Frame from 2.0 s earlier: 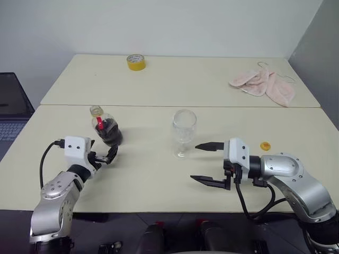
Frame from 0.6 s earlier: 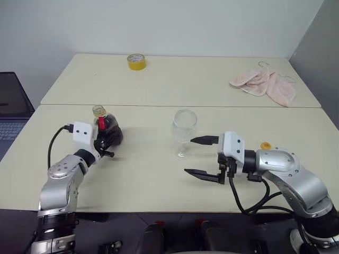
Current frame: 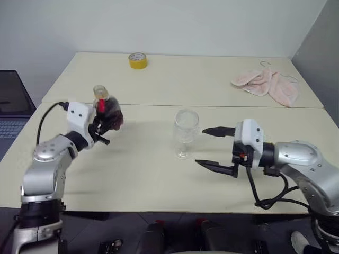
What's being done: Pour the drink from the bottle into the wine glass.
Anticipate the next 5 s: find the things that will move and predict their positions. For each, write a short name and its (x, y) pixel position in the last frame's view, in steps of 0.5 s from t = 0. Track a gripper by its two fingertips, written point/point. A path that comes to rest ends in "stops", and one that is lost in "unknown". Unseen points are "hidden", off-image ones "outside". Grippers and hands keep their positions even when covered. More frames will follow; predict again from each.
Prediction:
plastic bottle of dark drink: (109, 110) (134, 98) (155, 97) (168, 97) (173, 93) (177, 87) (174, 88) (169, 91) stops
left gripper: (106, 110)/(119, 113) (132, 101)/(143, 107) (152, 99)/(161, 105) (166, 96)/(171, 104) (170, 92)/(174, 93) (172, 88)/(176, 80) (169, 89)/(173, 80) (164, 92)/(168, 84) (162, 92)/(166, 83) (163, 92)/(168, 84) (163, 93)/(169, 84)
right gripper: (202, 131)/(195, 160) (209, 130)/(200, 157) (208, 126)/(196, 151) (209, 124)/(197, 148) (215, 120)/(203, 146) (221, 115)/(210, 143) (220, 115)/(209, 144) (216, 116)/(206, 145) (215, 116)/(205, 145) (213, 117)/(203, 147) (210, 115)/(200, 146)

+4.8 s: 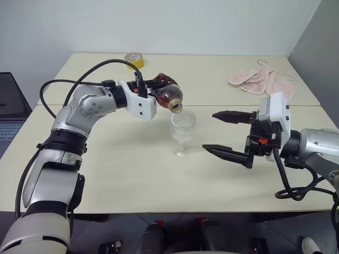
plastic bottle of dark drink: (166, 92) (167, 93) (166, 92) (165, 91) (168, 87) (169, 90) (169, 88) (168, 88) (168, 86) (169, 89) (141, 88)
left gripper: (163, 92)/(168, 84) (163, 94)/(169, 85) (162, 93)/(168, 85) (161, 91)/(167, 83) (165, 88)/(171, 79) (166, 91)/(173, 81) (166, 89)/(172, 80) (165, 89)/(172, 80) (165, 87)/(170, 78) (165, 91)/(169, 82) (135, 91)/(146, 96)
right gripper: (212, 115)/(202, 146) (207, 115)/(197, 146) (205, 116)/(195, 147) (205, 116)/(194, 146) (205, 115)/(194, 146) (204, 115)/(194, 145) (204, 115)/(194, 145) (205, 116)/(194, 146) (205, 116)/(194, 146) (205, 116)/(194, 146) (204, 119)/(193, 148)

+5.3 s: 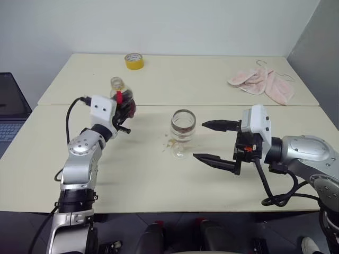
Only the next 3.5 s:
plastic bottle of dark drink: (123, 101) (113, 115) (106, 124) stops
left gripper: (120, 103)/(132, 105) (110, 117)/(122, 119) (101, 125)/(116, 128) (95, 126)/(116, 127) (87, 131)/(113, 130) (85, 141)/(113, 141) (97, 144)/(124, 147) (97, 148)/(124, 150)
right gripper: (201, 124)/(193, 155) (196, 129)/(187, 158) (193, 132)/(185, 161) (193, 134)/(185, 163) (205, 137)/(194, 161) (230, 144)/(213, 158) (247, 154)/(224, 162) (244, 151)/(222, 160)

